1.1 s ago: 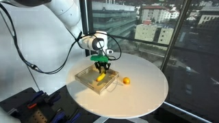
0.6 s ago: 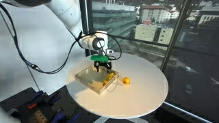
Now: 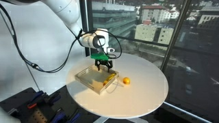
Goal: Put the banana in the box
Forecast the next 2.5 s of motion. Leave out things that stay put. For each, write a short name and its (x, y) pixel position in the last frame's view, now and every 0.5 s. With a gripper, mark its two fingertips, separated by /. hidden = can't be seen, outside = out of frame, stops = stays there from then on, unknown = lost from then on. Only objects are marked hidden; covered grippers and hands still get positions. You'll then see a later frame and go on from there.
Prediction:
gripper: (109, 72)/(99, 70) (107, 70)/(98, 68) (103, 68)/(94, 65) (99, 66)/(91, 63) (95, 65)/(87, 62) (94, 65)/(86, 62)

